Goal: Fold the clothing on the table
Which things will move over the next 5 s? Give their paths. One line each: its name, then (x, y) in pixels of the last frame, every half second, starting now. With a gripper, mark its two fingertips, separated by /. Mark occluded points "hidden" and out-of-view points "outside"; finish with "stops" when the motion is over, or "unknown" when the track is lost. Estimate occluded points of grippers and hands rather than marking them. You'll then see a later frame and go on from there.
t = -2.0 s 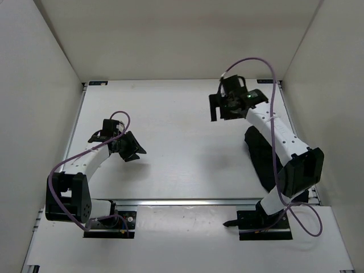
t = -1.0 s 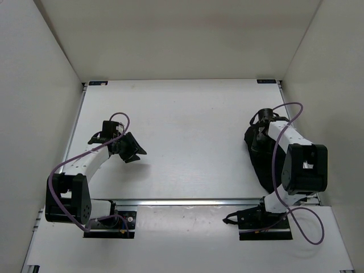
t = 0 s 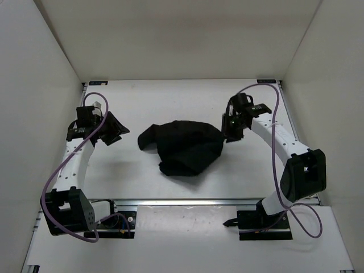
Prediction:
black pleated skirt: (184, 145) (199, 154) (199, 154) (200, 150) (183, 142) (179, 145) (180, 145) (188, 138) (187, 117) (187, 107) (189, 125)
robot's left gripper: (121, 137)/(129, 131) (155, 147)/(164, 143) (165, 159)/(177, 151) (171, 144)/(171, 144) (158, 150)/(158, 150) (157, 167)/(157, 167) (156, 168)/(156, 168) (152, 121)/(152, 121) (150, 91)/(150, 91) (148, 78)/(148, 77) (145, 174)/(156, 163)
robot's right gripper: (220, 140)/(226, 141) (212, 143)/(226, 142) (188, 176)/(202, 172) (203, 169)/(204, 169) (236, 139)/(247, 140) (211, 165)/(223, 169) (208, 173)/(210, 173) (230, 125)/(231, 126) (222, 92)/(223, 93) (224, 80)/(225, 81) (219, 160)/(232, 165)

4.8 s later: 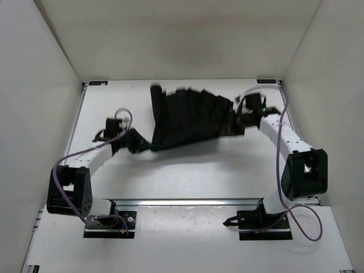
black pleated skirt: (189, 117) (189, 136) (188, 144) (189, 118) (189, 117) (188, 151) (188, 151) (187, 152) (188, 157) (187, 126) (187, 126)
robot's left gripper: (152, 147)/(154, 145) (146, 172)/(159, 164) (152, 174)/(152, 174) (155, 116)/(155, 116) (151, 168)/(153, 164) (151, 182)/(158, 177) (155, 182)/(155, 182) (153, 184)/(153, 184) (153, 184)/(153, 184) (150, 122)/(157, 110) (139, 127)/(143, 122)
robot's right gripper: (220, 134)/(221, 135) (218, 164)/(231, 169) (218, 179)/(223, 181) (223, 110)/(224, 110) (225, 172)/(227, 172) (222, 178)/(233, 182) (223, 176)/(233, 180) (227, 185)/(228, 185) (229, 183)/(230, 184) (223, 114)/(234, 119) (222, 134)/(233, 140)

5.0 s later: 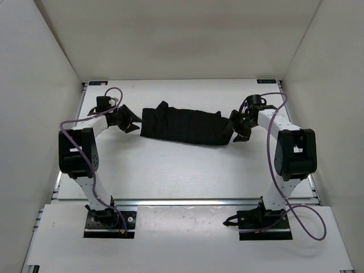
black pleated skirt: (187, 126) (188, 132) (188, 138) (188, 144) (190, 142) (191, 141) (192, 140) (191, 141) (192, 144) (191, 144) (184, 146)
robot's left gripper: (139, 127)/(143, 122) (144, 135)/(149, 131) (160, 160)/(160, 160) (167, 160)/(167, 160) (165, 161)/(165, 161) (157, 161)/(162, 156) (138, 146)/(142, 140) (124, 138)/(129, 131) (122, 135)/(126, 128) (128, 142)/(132, 135) (153, 156)/(159, 151)
robot's right gripper: (222, 134)/(233, 140) (219, 138)/(222, 140) (244, 152)/(245, 153) (188, 136)/(190, 136) (168, 156)/(169, 156) (168, 156)/(169, 155) (184, 152)/(186, 151) (174, 155)/(184, 150) (182, 145)/(192, 141) (188, 147)/(189, 146) (180, 143)/(181, 143)

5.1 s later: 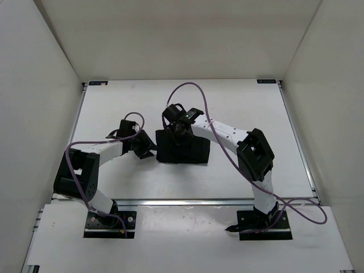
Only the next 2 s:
robot's left gripper: (153, 154)/(159, 149) (167, 152)/(167, 152) (163, 153)/(163, 153) (141, 145)/(145, 140) (125, 147)/(138, 139)
robot's right gripper: (181, 144)/(182, 143) (176, 141)/(178, 140) (172, 155)/(173, 155) (161, 145)/(178, 139) (187, 132)/(207, 129)

